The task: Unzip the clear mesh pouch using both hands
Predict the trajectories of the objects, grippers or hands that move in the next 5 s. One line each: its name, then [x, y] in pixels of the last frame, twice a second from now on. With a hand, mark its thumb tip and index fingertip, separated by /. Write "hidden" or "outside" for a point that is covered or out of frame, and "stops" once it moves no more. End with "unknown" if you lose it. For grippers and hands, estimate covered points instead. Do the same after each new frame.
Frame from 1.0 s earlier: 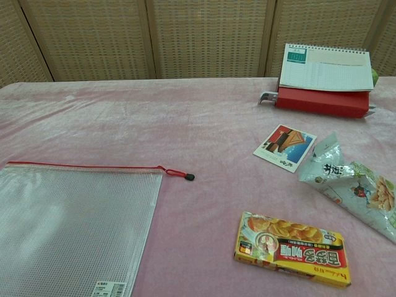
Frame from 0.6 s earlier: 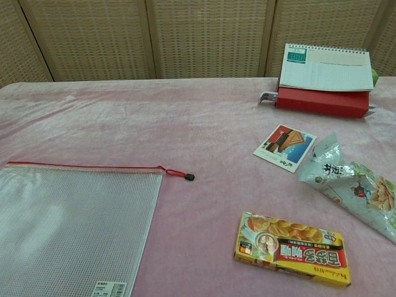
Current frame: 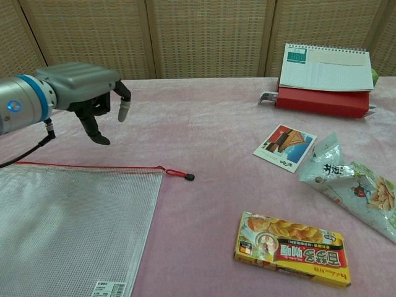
clear mesh zipper pouch: [67, 232] [67, 232] [67, 232] [67, 232] [67, 232] [67, 232] [69, 230] [90, 212] [122, 195] [151, 185] [165, 180]
left robot hand: [108, 142]/[121, 119] [170, 165]/[176, 153] [174, 176]/[184, 166] [177, 179]/[185, 172] [175, 180]/[182, 174] [175, 174]/[181, 169] [171, 142]/[175, 137] [172, 104]/[176, 99] [196, 80]/[200, 74] [221, 65]/[225, 59] [234, 58]/[237, 51]
right robot hand: outside outside outside outside outside outside outside outside [340, 143]/[302, 95] [269, 130]/[250, 105] [237, 118]/[232, 99]

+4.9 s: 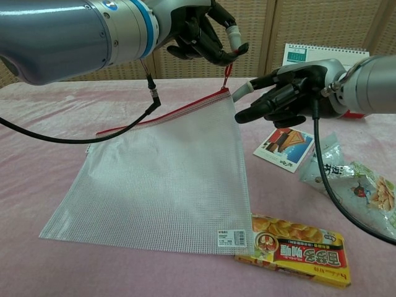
clear mesh zipper pouch: [164, 180] [169, 183] [173, 186] [176, 181] [188, 165] [210, 154] [229, 125] [242, 105] [239, 108] [232, 122] [223, 143]
left robot hand: [233, 58]/[236, 51] [240, 60]/[243, 53] [246, 61]/[249, 54] [240, 61]/[242, 53] [214, 64]/[217, 57] [187, 70]/[190, 62] [151, 71]/[155, 63] [112, 75]/[115, 67] [92, 77]/[96, 70] [88, 79]/[92, 72] outside
right robot hand: [238, 118]/[232, 100] [231, 115]/[234, 97] [234, 109]/[238, 97] [234, 100]/[238, 91] [237, 77]/[241, 68] [248, 52]/[252, 45] [271, 21]/[276, 16] [296, 3]/[300, 0] [301, 15]/[305, 10] [298, 25]/[303, 19] outside

